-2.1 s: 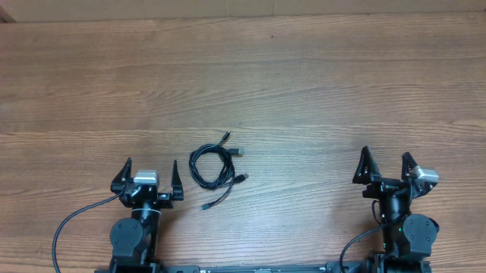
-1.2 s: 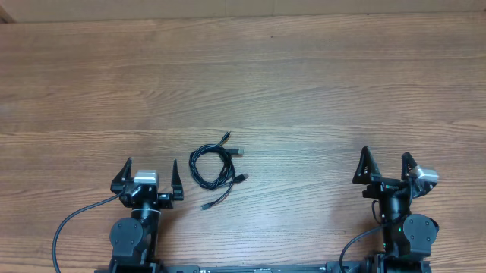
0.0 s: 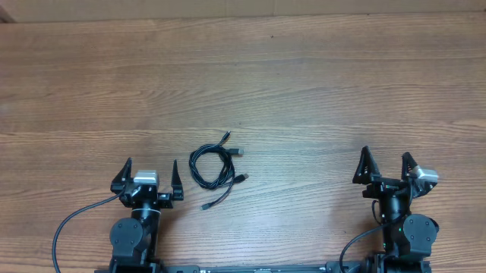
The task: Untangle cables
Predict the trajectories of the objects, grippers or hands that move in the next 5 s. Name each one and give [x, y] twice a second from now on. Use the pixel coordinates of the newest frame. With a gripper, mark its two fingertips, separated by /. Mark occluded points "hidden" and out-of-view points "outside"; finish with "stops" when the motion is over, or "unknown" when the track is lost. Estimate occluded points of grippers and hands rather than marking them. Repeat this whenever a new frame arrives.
robot's left gripper: [133, 160]/[174, 161] [133, 160]/[174, 161] [127, 156]/[170, 157] [131, 153]/[175, 157] [124, 149]/[170, 152] [136, 122]/[179, 129] [182, 114]/[215, 127] [188, 118]/[218, 125] [171, 127]/[202, 124] [152, 124]/[191, 116] [153, 138]/[184, 122]

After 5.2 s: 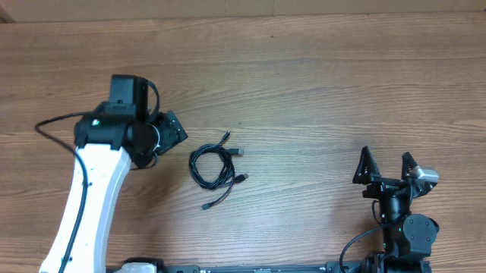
coiled black cable bundle: [216, 167] [216, 167] [216, 167] [218, 165] [220, 163] [233, 163] [243, 163] stops
robot's left gripper: [156, 152]/[181, 134] [175, 167]/[199, 151] [183, 174]/[202, 162] [191, 176]/[207, 167] [196, 175]/[197, 175] [228, 177]/[229, 176] [218, 187]/[239, 163] [208, 145]/[233, 133] [210, 107]/[232, 114] [222, 128]/[239, 138] [221, 137]/[237, 147]

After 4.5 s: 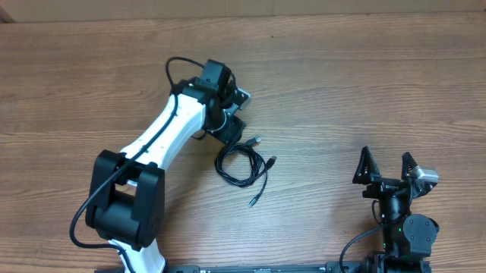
coiled black cable bundle: [243, 163] [243, 163] [243, 163] [245, 160] [246, 157] [246, 154] [246, 149] [254, 144] [274, 151] [285, 158] [286, 156]
robot's left gripper: [222, 128]/[239, 138] [221, 137]/[237, 147] [223, 142]/[236, 150] [223, 147]/[234, 154] [228, 150]/[229, 150] [225, 152]/[225, 152] [226, 144]/[226, 144] [234, 135]/[234, 135] [260, 143]/[260, 143] [272, 149]/[272, 149] [273, 146]/[273, 147]
robot's right gripper: [366, 149]/[403, 153] [366, 149]/[403, 153] [366, 149]/[403, 153] [366, 149]/[403, 153] [366, 149]/[403, 153] [366, 149]/[403, 153] [366, 149]/[403, 153] [367, 148]/[405, 153] [325, 174]/[340, 164] [324, 180]/[335, 163] [330, 152]/[349, 153]

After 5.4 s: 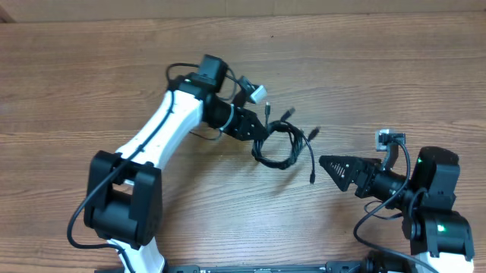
coiled black cable bundle: [281, 143] [277, 139] [273, 135] [269, 131] [279, 137] [285, 138] [290, 140] [300, 148] [300, 142] [295, 131] [295, 127]
robot's left gripper: [266, 135]/[266, 135] [269, 131]/[269, 131] [270, 124]/[270, 124] [251, 125]/[251, 125] [263, 130]/[263, 130] [274, 127]/[274, 128] [275, 131]/[275, 131] [291, 140]/[291, 140] [294, 130]/[294, 130] [278, 121]/[278, 121] [275, 125]/[276, 125]
robot's right gripper: [321, 160]/[339, 159] [314, 153]/[321, 152] [297, 166]/[300, 163] [297, 153]/[297, 153] [299, 140]/[299, 140] [283, 153]/[284, 153] [290, 156]/[290, 156] [304, 150]/[304, 150] [298, 138]/[319, 151] [303, 134]/[333, 152] [282, 142]/[313, 153]

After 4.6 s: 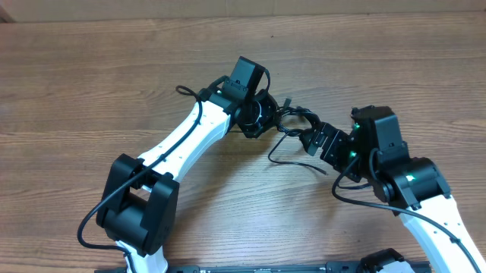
coiled black cable bundle: [295, 129] [295, 127] [294, 124] [287, 122] [288, 123] [295, 124] [284, 130] [266, 140] [260, 149] [262, 153] [260, 155]
robot's left gripper: [277, 120]/[277, 120] [275, 128]/[275, 128] [275, 127]/[275, 127] [266, 125]/[266, 124] [266, 121]/[266, 120] [277, 122]/[277, 122] [252, 107]/[265, 100] [254, 108]/[269, 109] [258, 115]/[271, 122] [239, 104]/[252, 111] [249, 124]/[257, 134]
robot's right gripper: [303, 138]/[332, 156] [281, 142]/[310, 151] [289, 143]/[298, 145] [282, 145]/[305, 152] [293, 128]/[309, 154] [303, 134]/[304, 136] [299, 138]/[299, 138] [283, 143]/[283, 143] [280, 149]/[280, 149] [283, 152]/[283, 152] [279, 154]/[279, 154]

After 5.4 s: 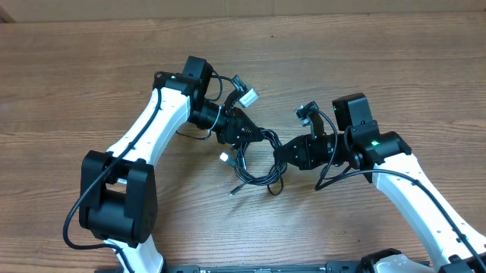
coiled black cable bundle: [258, 158] [259, 155] [262, 147] [266, 138] [268, 138] [270, 137] [269, 137] [268, 136] [273, 139] [277, 142] [280, 143]
robot's left gripper: [262, 135]/[263, 137] [262, 135]/[262, 135] [245, 119]/[246, 119] [254, 127]/[255, 126] [259, 125]/[259, 124] [259, 124]/[260, 124] [259, 124]/[260, 124] [260, 123]/[261, 123] [260, 123]/[261, 123] [270, 125]/[270, 125] [281, 124]/[281, 124]
robot's right gripper: [276, 154]/[276, 154] [271, 154]/[284, 151] [272, 141]/[297, 154] [263, 143]/[282, 157] [265, 148]/[279, 158] [272, 149]/[285, 157] [259, 146]/[273, 152] [259, 151]/[268, 152] [270, 142]/[276, 144] [279, 136]/[285, 138] [283, 136]/[290, 139]

